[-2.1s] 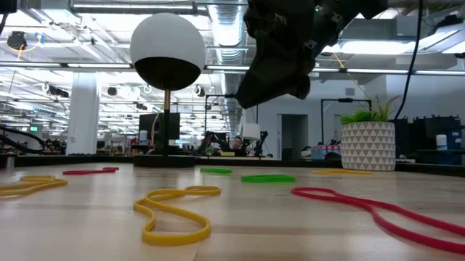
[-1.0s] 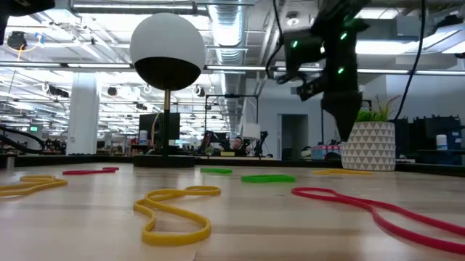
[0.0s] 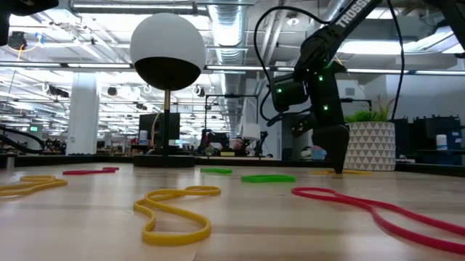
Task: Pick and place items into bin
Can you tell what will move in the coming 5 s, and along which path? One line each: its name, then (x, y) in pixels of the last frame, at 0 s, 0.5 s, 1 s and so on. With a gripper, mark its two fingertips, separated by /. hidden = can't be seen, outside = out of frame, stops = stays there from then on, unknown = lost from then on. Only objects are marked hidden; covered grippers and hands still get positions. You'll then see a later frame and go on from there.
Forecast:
yellow rubber band: (341, 172) (341, 172) (327, 159) (228, 66) (166, 56) (149, 49) (153, 50) hidden hidden hidden hidden
robot's left gripper: outside (0, 43)/outside (5, 41)/outside (114, 15)/(111, 14) (158, 13)/(157, 12) (156, 29)/(153, 29) (154, 32)/(151, 32) (141, 38)/(140, 38) outside outside outside
robot's right gripper: (342, 174)/(342, 171) (337, 172)/(337, 170) (335, 176)/(335, 176) (238, 89)/(238, 89) (159, 36)/(160, 36) (153, 29)/(153, 29) (152, 26)/(153, 26) (159, 53)/(163, 59) (175, 89)/(179, 94) stops

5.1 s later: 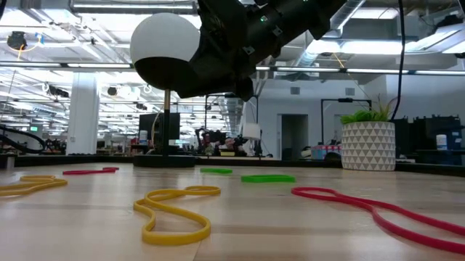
yellow rubber band: (175, 214) (175, 214) (175, 214) (175, 214) (175, 214) (175, 214) (174, 214) (160, 158) (136, 65) (140, 68) (150, 96)
robot's left gripper: outside outside outside (103, 8)/(100, 7) (103, 17)/(100, 17) (105, 15)/(101, 14) (105, 15)/(101, 14) (104, 15)/(101, 14) outside (151, 38)/(150, 34) (172, 80)/(165, 80)
robot's right gripper: (175, 88)/(179, 94) (181, 96)/(185, 101) (265, 103)/(264, 110) (196, 118)/(189, 119) (176, 85)/(171, 92) (147, 116)/(145, 122) (173, 186)/(170, 185) (148, 223)/(148, 222) (139, 38)/(140, 38) (166, 65)/(166, 65) (172, 70)/(172, 70)

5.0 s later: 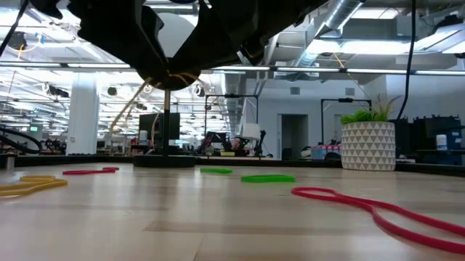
yellow rubber band: (150, 96) (148, 106) (108, 120) hidden hidden hidden hidden hidden hidden hidden hidden
yellow rubber band: (31, 186) (31, 186) (31, 186) (31, 186) (31, 186) (31, 186) (31, 186) (31, 186) (31, 186) (32, 182) (36, 166)
robot's left gripper: (172, 80)/(165, 80) (164, 87)/(163, 87) (74, 74)/(74, 74) outside outside outside outside (74, 127)/(58, 128) (60, 176)/(43, 177) (62, 185)/(52, 186) (51, 114)/(51, 114)
robot's right gripper: (172, 70)/(172, 70) (171, 69)/(173, 70) (188, 99)/(195, 99) (191, 111)/(199, 114) stops

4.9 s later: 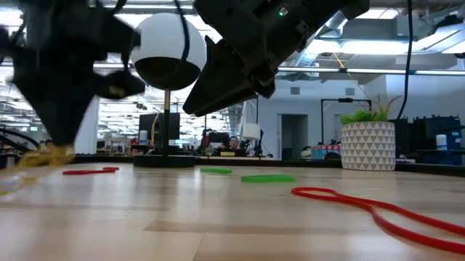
robot's left gripper: (64, 148)/(64, 148) outside outside outside outside outside (69, 4)/outside (119, 28)/(121, 27) (124, 34)/(127, 34) stops
robot's right gripper: (188, 110)/(196, 113) (190, 113)/(198, 115) (190, 113)/(198, 115) (190, 113)/(198, 115) (190, 113)/(198, 116) (210, 131)/(216, 131) (389, 140)/(382, 135) outside outside outside outside

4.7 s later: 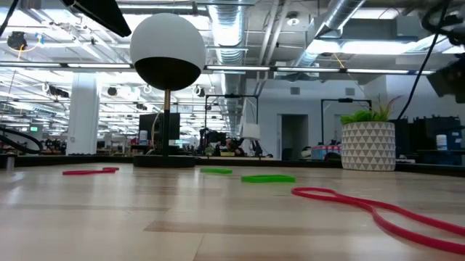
robot's left gripper: (125, 36)/(128, 36) (125, 36)/(128, 36) (124, 37)/(127, 37) (124, 37)/(127, 37) (129, 31)/(132, 32) (133, 28)/(136, 29) (122, 25)/(124, 28) (112, 26)/(116, 28) (107, 50)/(112, 52) (110, 55)/(114, 57) (106, 62)/(110, 64)
robot's right gripper: outside outside outside outside outside (282, 4)/(282, 4) outside outside outside outside outside

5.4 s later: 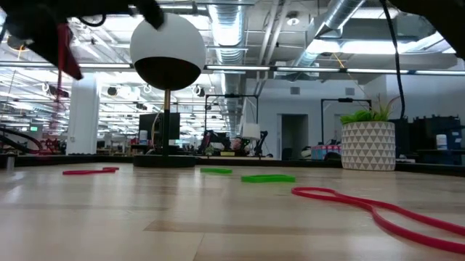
red rubber band: (57, 86) (79, 93) (60, 90) (59, 90) (58, 97) (15, 81) hidden hidden hidden hidden hidden
robot's left gripper: (82, 78)/(81, 79) (70, 32)/(58, 25) (85, 48)/(76, 46) (77, 51)/(76, 51) (69, 54)/(69, 54) outside outside outside (4, 42)/outside (92, 88)/(85, 91) (103, 141)/(99, 143)
robot's right gripper: (59, 13)/(59, 13) (75, 35)/(75, 35) (75, 37)/(75, 37) (62, 16)/(62, 16) (89, 50)/(90, 51) (141, 92)/(150, 95) (141, 88)/(151, 91) (137, 86)/(148, 89) (141, 87)/(151, 90) (254, 59)/(257, 58) outside

